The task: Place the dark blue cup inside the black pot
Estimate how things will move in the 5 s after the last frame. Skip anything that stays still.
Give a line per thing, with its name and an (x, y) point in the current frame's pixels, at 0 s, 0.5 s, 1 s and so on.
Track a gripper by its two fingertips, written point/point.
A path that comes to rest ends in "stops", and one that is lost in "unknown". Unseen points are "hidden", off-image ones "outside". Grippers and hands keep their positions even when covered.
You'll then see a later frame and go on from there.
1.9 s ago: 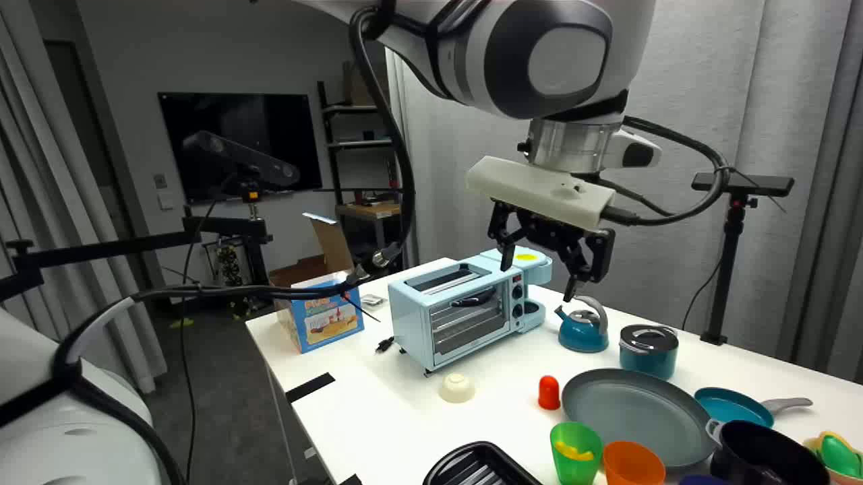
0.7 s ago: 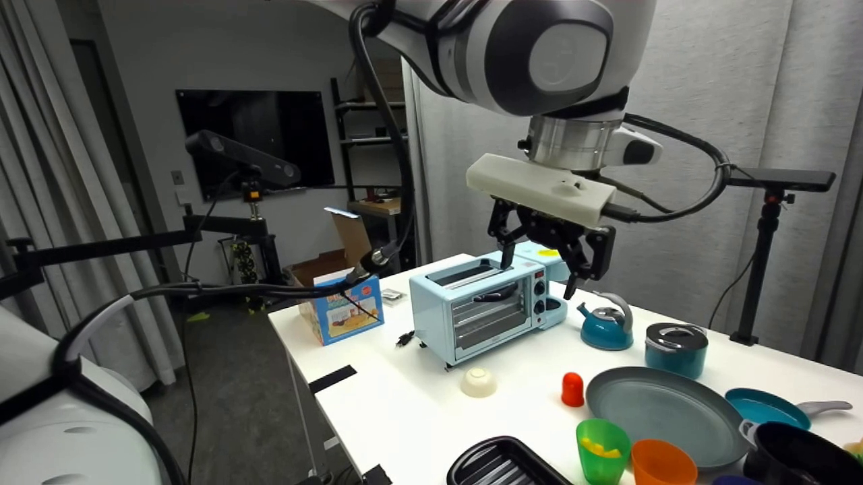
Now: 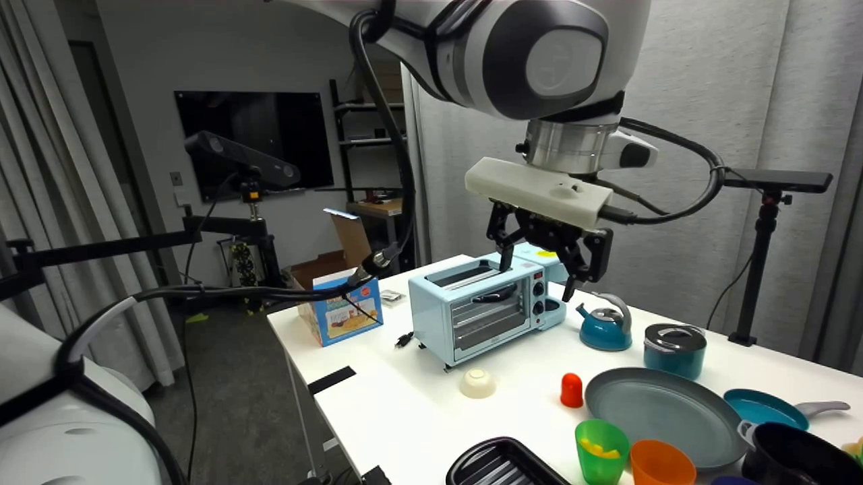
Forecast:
gripper: (565, 298)/(508, 271) (542, 293)/(494, 258) (537, 291)/(492, 253) (537, 291)/(492, 253) (537, 291)/(492, 253) (537, 291)/(492, 253) (537, 291)/(492, 253) (572, 304)/(520, 268) (660, 328)/(592, 290) (739, 382)/(658, 334) (784, 422)/(698, 365)

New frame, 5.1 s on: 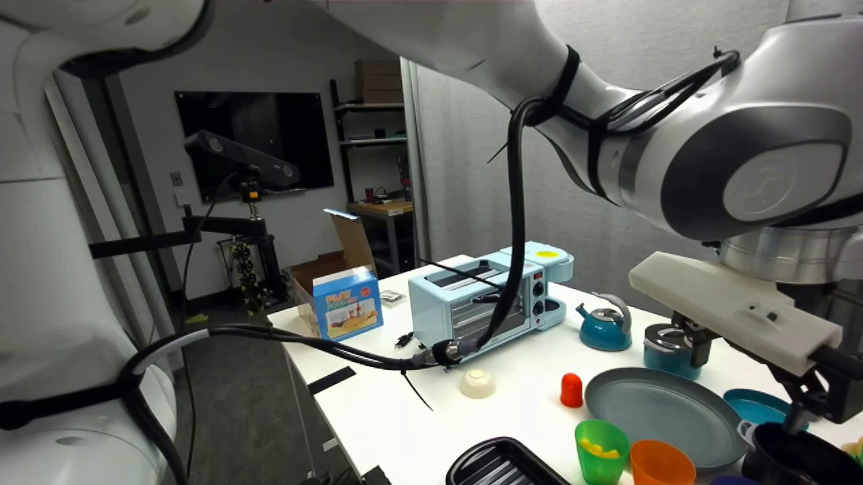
gripper: (789, 425)/(702, 368) (819, 450)/(726, 387) (818, 449)/(725, 387) (813, 467)/(722, 402) outside/(728, 435) outside/(743, 460) outside/(749, 483) outside outside outside outside

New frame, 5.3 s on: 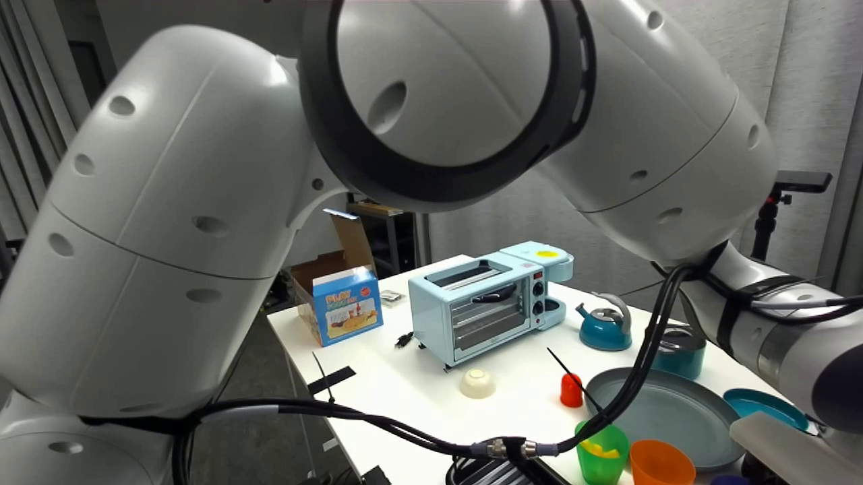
dark blue cup: (734, 481) hidden hidden (748, 452) (809, 458) (836, 459) (850, 459) (851, 458) (847, 455) (840, 453) (830, 452)
gripper: outside outside outside (782, 465)/(778, 463) (857, 465)/(851, 463) outside outside outside outside outside outside

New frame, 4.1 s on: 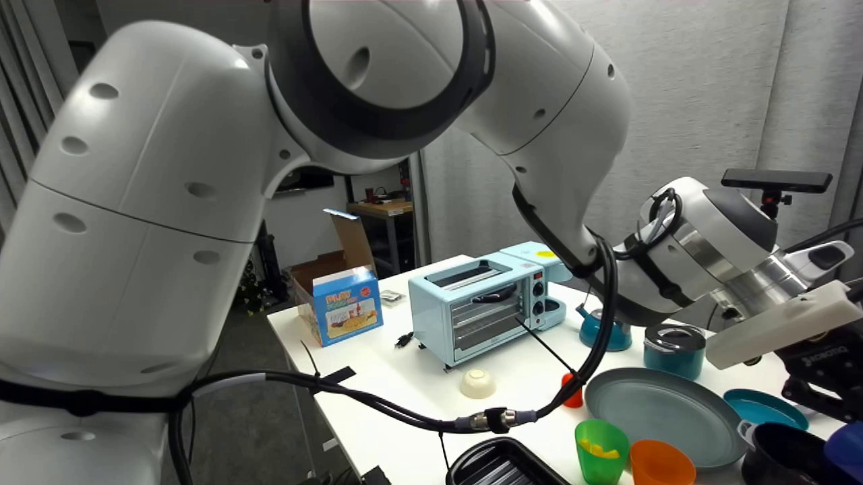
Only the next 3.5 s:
dark blue cup: (847, 454) (837, 453) (827, 452) (819, 452) (823, 458) stops
gripper: outside outside outside (862, 442)/(857, 442) (834, 446)/(823, 444) (861, 446)/(791, 438) (792, 429)/(715, 420) (713, 427)/(653, 416)

